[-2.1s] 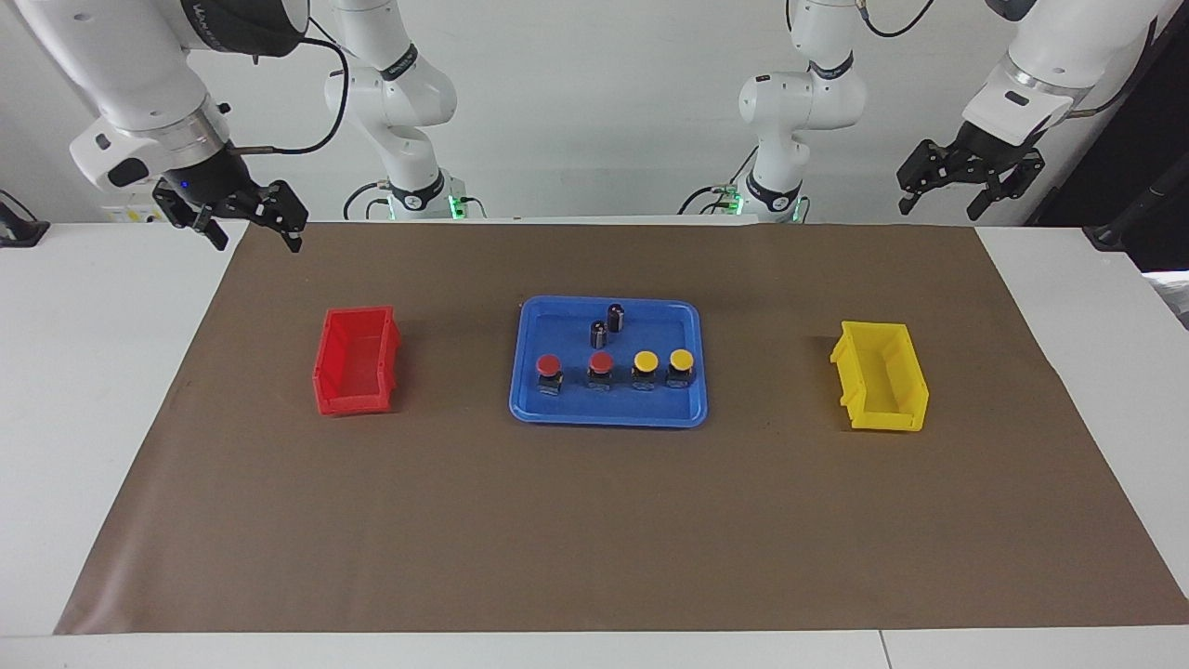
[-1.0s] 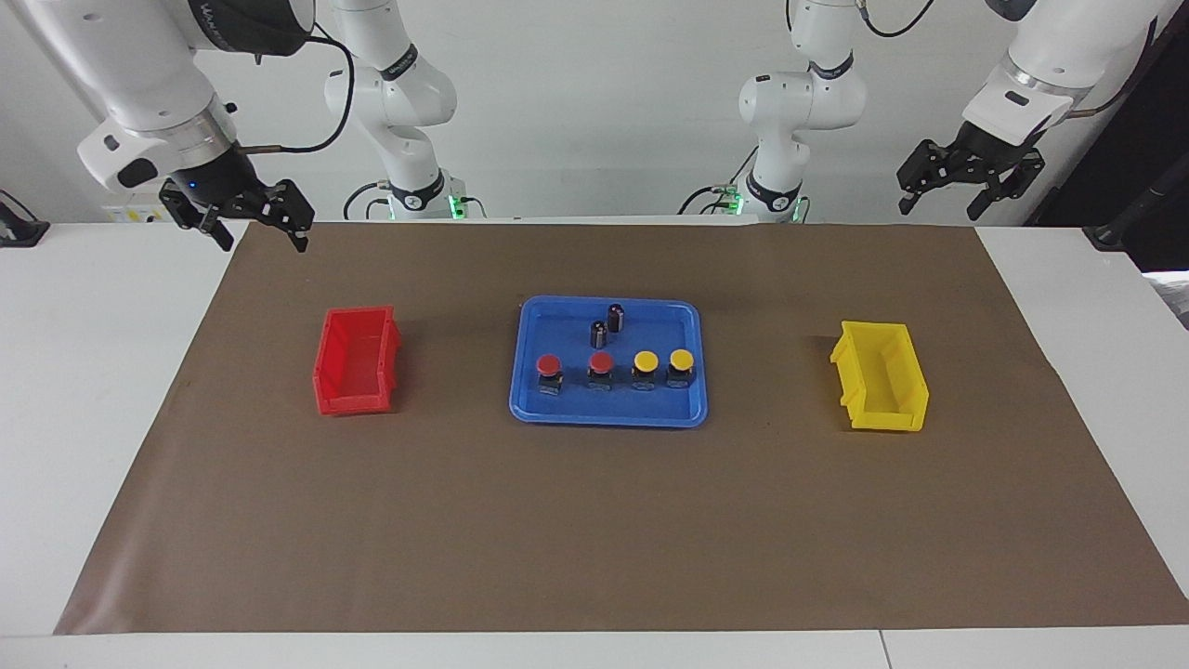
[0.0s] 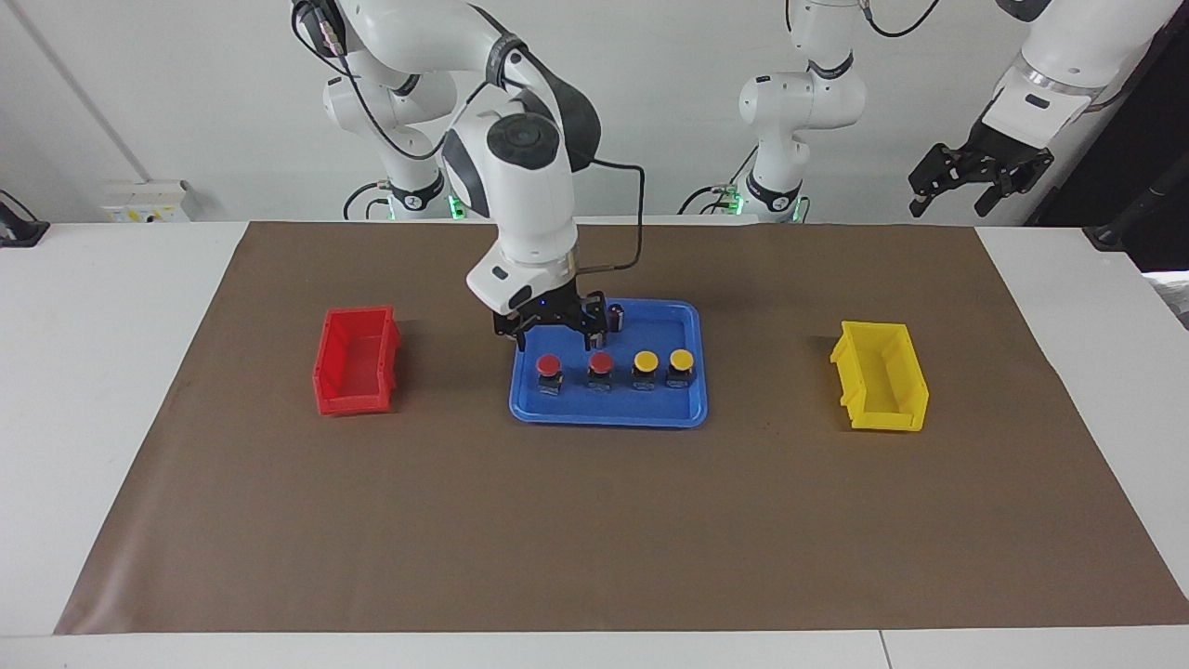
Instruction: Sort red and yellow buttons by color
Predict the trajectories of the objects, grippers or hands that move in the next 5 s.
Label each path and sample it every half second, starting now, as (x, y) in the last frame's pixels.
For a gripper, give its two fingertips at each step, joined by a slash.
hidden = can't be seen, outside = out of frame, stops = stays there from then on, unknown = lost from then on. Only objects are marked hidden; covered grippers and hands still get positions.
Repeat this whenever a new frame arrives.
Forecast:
red push button: (548, 374) (548, 374) (548, 374) (548, 374) (540, 370) (454, 335) (375, 319) (349, 330) (359, 340) stops
yellow push button: (680, 368) (680, 368) (680, 368) (680, 368) (680, 368) (680, 368) (680, 368) (680, 368) (680, 368) (683, 366) (701, 345)
robot's left gripper: (922, 210)/(983, 209) (920, 209)/(981, 207) (920, 209)/(981, 207) (918, 213)/(978, 211) (859, 259)/(916, 255) (705, 327)/(756, 319) (685, 365)/(722, 356) (675, 362)/(711, 354) (668, 365)/(702, 357) (672, 364)/(693, 360) (686, 343)/(707, 337)
robot's right gripper: (524, 347)/(583, 347) (522, 366)/(576, 366) (527, 372)/(571, 371) (530, 371)/(565, 371) (535, 371)/(558, 371) (440, 320)/(467, 320) (340, 313)/(364, 310) (333, 328)/(357, 326) (345, 336)/(367, 334) stops

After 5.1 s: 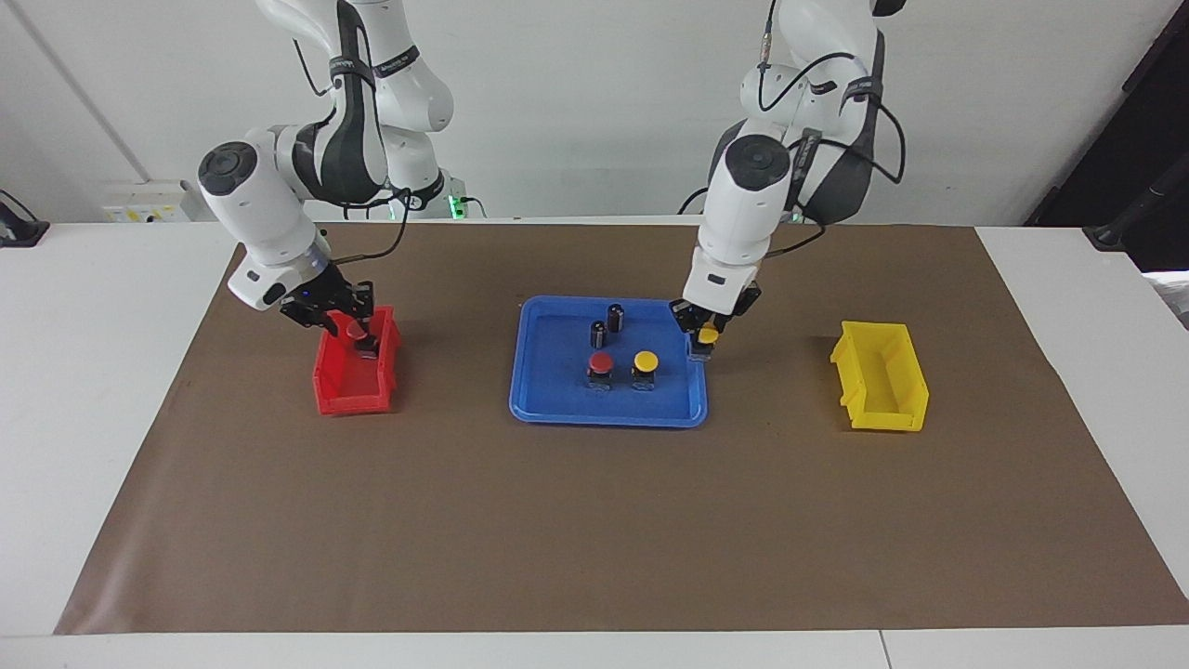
red push button: (600, 370) (600, 370) (600, 370) (600, 370) (600, 370) (591, 372) (469, 354) (370, 344) (346, 359) (355, 370) (359, 372)
yellow push button: (704, 342) (848, 329) (878, 338) (889, 348) (879, 355) stops
robot's left gripper: (698, 337)/(719, 330) (858, 320)/(881, 314) (894, 327)/(918, 324) (890, 340)/(912, 337) (877, 349)/(898, 347) (875, 352)/(897, 350) (889, 329)/(929, 325) (925, 240)/(986, 240) (845, 282)/(903, 277) (682, 330)/(734, 322) (628, 351)/(679, 344)
robot's right gripper: (335, 333)/(364, 329) (377, 327)/(420, 320) (558, 336)/(599, 336) (579, 364)/(616, 363) (581, 363)/(614, 363) (588, 367)/(611, 367) (463, 347)/(489, 347) (334, 338)/(361, 335) (329, 353)/(353, 350) (340, 365)/(364, 362) (343, 368)/(368, 364)

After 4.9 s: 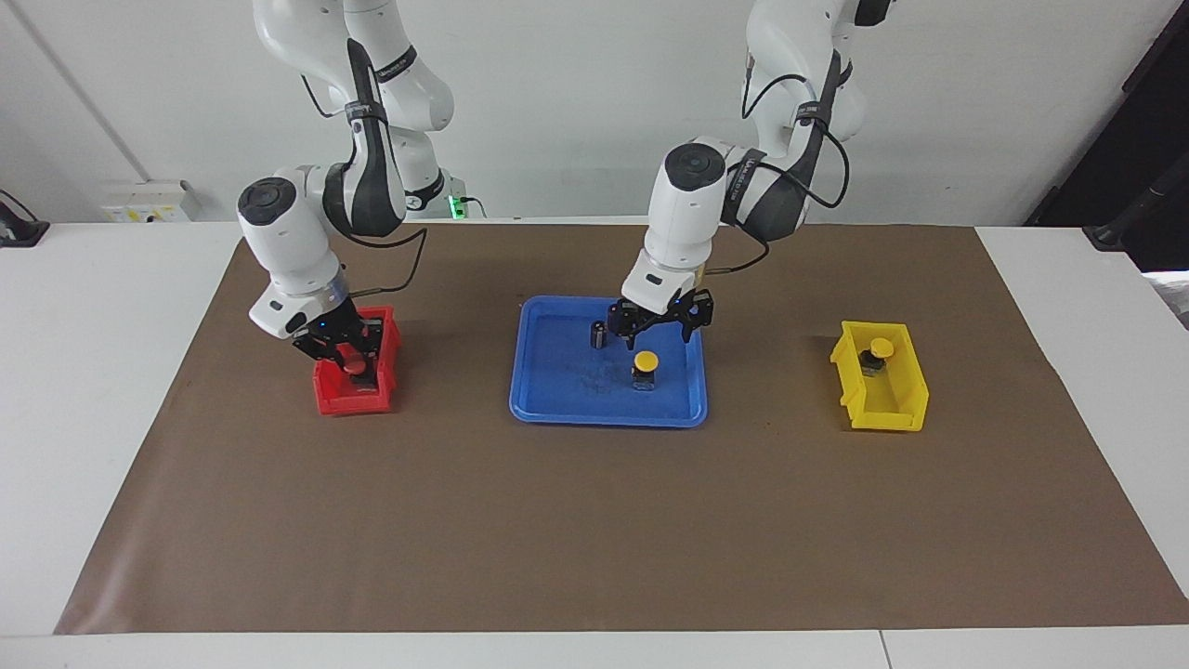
yellow push button: (645, 370) (645, 370) (645, 370) (669, 346) (819, 357) (894, 374) (897, 387) (888, 389) stops
robot's left gripper: (630, 348)/(681, 342) (622, 373)/(670, 366) (635, 376)/(656, 371) (652, 352)/(674, 346) (815, 359)/(839, 354) (903, 378)/(927, 375) (898, 388)/(921, 385) (885, 391)/(907, 388) (880, 390)/(901, 388) (876, 390)/(904, 387) (896, 371)/(935, 367)
robot's right gripper: (343, 368)/(367, 364) (332, 366)/(371, 360) (288, 330)/(347, 321) (238, 254)/(309, 247) (211, 241)/(281, 239) (222, 242)/(293, 239) (222, 240)/(292, 237) (227, 241)/(296, 237) stops

